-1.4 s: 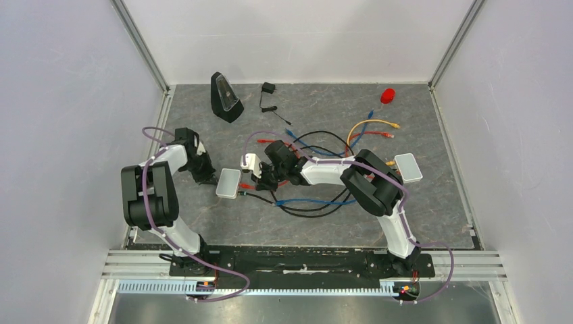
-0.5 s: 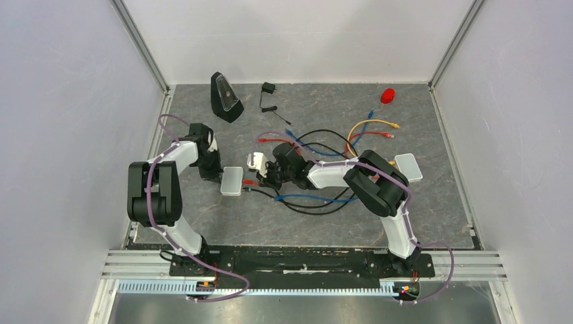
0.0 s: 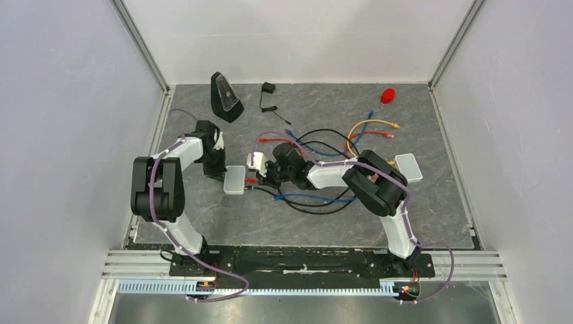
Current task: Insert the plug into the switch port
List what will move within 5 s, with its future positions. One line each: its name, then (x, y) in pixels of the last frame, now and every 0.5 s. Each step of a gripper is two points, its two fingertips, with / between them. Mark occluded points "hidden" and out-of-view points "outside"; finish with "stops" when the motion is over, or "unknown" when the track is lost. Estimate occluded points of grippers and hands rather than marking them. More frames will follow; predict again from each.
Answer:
white network switch: (235, 180) (242, 182) (249, 184) (252, 184) (252, 184) (252, 184) (249, 183) (241, 186) stops
red ethernet cable: (274, 161) (279, 162) (284, 163) (285, 163) (285, 162) (285, 161) (283, 162) (278, 165) stops
robot's left gripper: (226, 180)/(226, 180) (241, 185)/(241, 185) (240, 184)/(240, 184) (243, 183)/(243, 183) (244, 184)/(244, 184) (244, 184)/(244, 184) (239, 182)/(239, 182) (225, 173)/(234, 171) (221, 168)/(237, 163) (232, 168)/(247, 164) (237, 166)/(249, 164)
robot's right gripper: (257, 182)/(257, 182) (246, 177)/(246, 176) (268, 186)/(268, 175) (275, 190)/(274, 180) (271, 185)/(271, 184) (268, 184)/(268, 183) (264, 184)/(264, 183) (257, 188)/(259, 174) (283, 201)/(281, 188) (296, 148)/(303, 137) (292, 134)/(299, 126)

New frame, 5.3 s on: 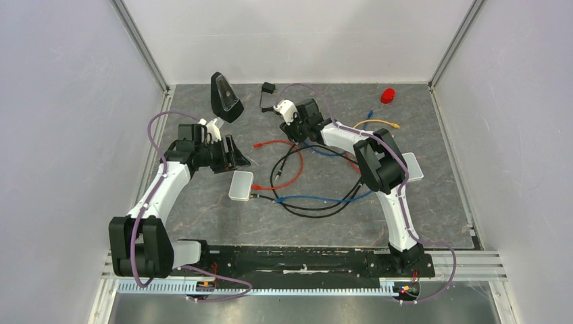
robot's left gripper: (238, 167)/(249, 163) (239, 165)/(250, 162) (253, 143)/(262, 140) (250, 135)/(261, 131) (237, 152)/(251, 151) (234, 151)/(248, 150) (234, 151)/(248, 150) (233, 151)/(247, 150) (246, 151)/(259, 148) (258, 136)/(269, 133) (268, 130)/(274, 128)
robot's right gripper: (291, 138)/(296, 131) (292, 134)/(292, 134) (292, 115)/(292, 115) (303, 121)/(308, 117) (352, 107)/(366, 105) (300, 120)/(308, 114) (297, 135)/(302, 129) (294, 137)/(297, 135) (283, 138)/(283, 138) (278, 131)/(279, 131) (277, 131)/(277, 131)

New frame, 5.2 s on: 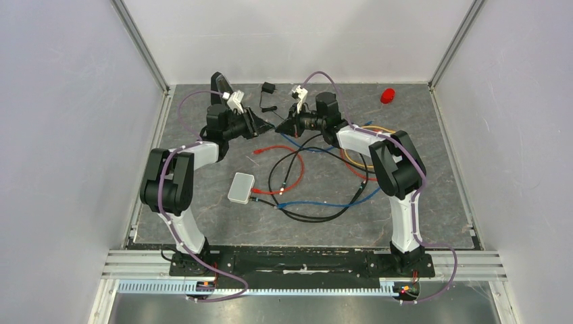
blue ethernet cable: (321, 137) (322, 135) (323, 134) (323, 137) (324, 138) (324, 139) (324, 139) (325, 127) (335, 89) (348, 106) (337, 160)
robot's left gripper: (271, 127)/(273, 126) (275, 120)/(275, 120) (272, 117)/(275, 117) (275, 121)/(275, 121) (277, 123)/(277, 123) (277, 124)/(277, 124) (277, 124)/(277, 124) (270, 120)/(272, 122) (217, 114)/(234, 111) (200, 143)/(215, 136) (214, 166)/(224, 161)
robot's right gripper: (276, 130)/(276, 130) (279, 124)/(280, 123) (278, 125)/(278, 124) (278, 134)/(280, 128) (279, 133)/(279, 128) (280, 131)/(280, 127) (278, 134)/(278, 130) (280, 127)/(280, 126) (303, 63)/(303, 62) (316, 54)/(317, 54) (283, 159)/(283, 159)

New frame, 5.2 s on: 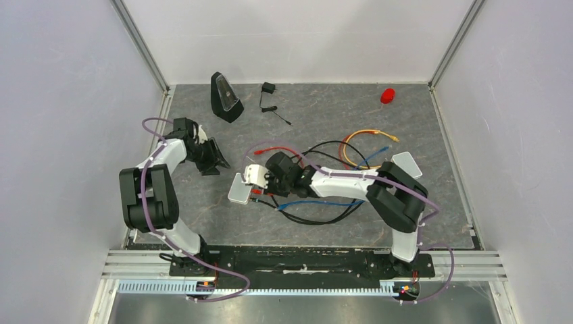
white network switch: (241, 188) (240, 189) (239, 188) (239, 188) (239, 188) (240, 188) (242, 188) (242, 185) (241, 178) stops
blue ethernet cable: (326, 170) (312, 164) (309, 163) (308, 163) stops
robot's left gripper: (220, 172)/(229, 167) (229, 176)/(234, 172) (233, 179)/(237, 176) (234, 179)/(237, 176) (235, 179)/(238, 177) (235, 179)/(238, 177) (238, 178)/(240, 176) (240, 176)/(242, 174) (243, 169)/(245, 168) (232, 156)/(236, 154) (230, 156)/(235, 154)
robot's right gripper: (274, 186)/(274, 185) (268, 186)/(268, 185) (264, 184)/(264, 183) (265, 184)/(265, 184) (267, 185)/(267, 185) (265, 185)/(266, 184) (266, 185)/(266, 185) (264, 184)/(264, 184) (264, 181)/(264, 181) (259, 174)/(265, 169) (270, 117)/(280, 109)

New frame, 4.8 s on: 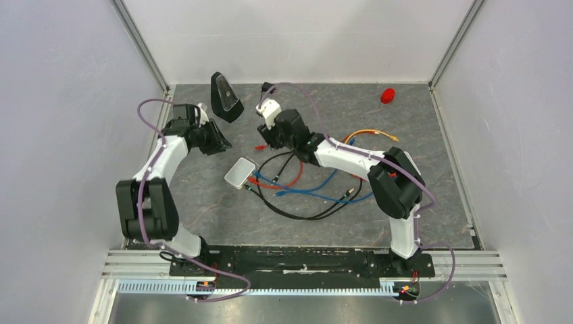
black power adapter with cord: (273, 102) (273, 102) (273, 102) (273, 102) (273, 102) (275, 111) (277, 120) (277, 123) (280, 129) (281, 134) (280, 139)
robot's left gripper: (226, 149)/(231, 146) (240, 174)/(245, 174) (244, 177)/(249, 177) (244, 177)/(249, 177) (244, 178)/(249, 177) (241, 177)/(248, 176) (246, 175)/(254, 173) (256, 155)/(264, 153) (276, 155)/(282, 154) (285, 155)/(285, 155) (277, 160)/(277, 160)
robot's right gripper: (266, 137)/(276, 129) (273, 114)/(283, 105) (278, 119)/(290, 112) (277, 121)/(285, 117) (279, 121)/(281, 120) (287, 133)/(287, 133) (284, 144)/(284, 144) (278, 139)/(278, 139) (279, 138)/(279, 138) (284, 140)/(284, 140) (296, 142)/(298, 142)

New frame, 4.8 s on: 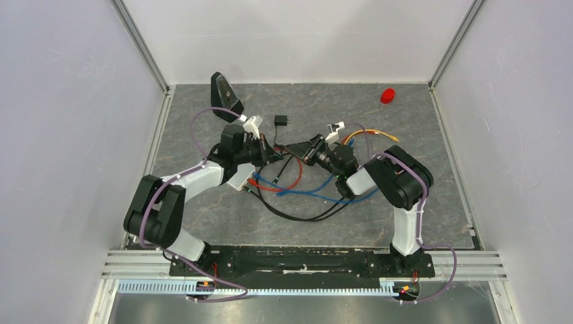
black power adapter with cord: (280, 135) (279, 144) (278, 147) (278, 148) (278, 149) (278, 150) (278, 150) (278, 150) (280, 148) (283, 144) (285, 140)
robot's left gripper: (282, 157)/(282, 157) (272, 167)/(272, 167) (271, 174)/(271, 174) (271, 174)/(271, 174) (272, 176)/(272, 176) (271, 178)/(271, 178) (271, 179)/(271, 179) (271, 179)/(271, 179) (248, 167)/(255, 166) (229, 169)/(240, 167) (227, 166)/(243, 170)
robot's right gripper: (287, 145)/(288, 147) (291, 143)/(293, 137) (284, 162)/(282, 155) (279, 168)/(277, 159) (274, 169)/(272, 159) (275, 171)/(274, 164) (276, 171)/(274, 166) (273, 169)/(273, 167) (274, 162)/(274, 162) (275, 151)/(275, 150) (280, 147)/(280, 147)

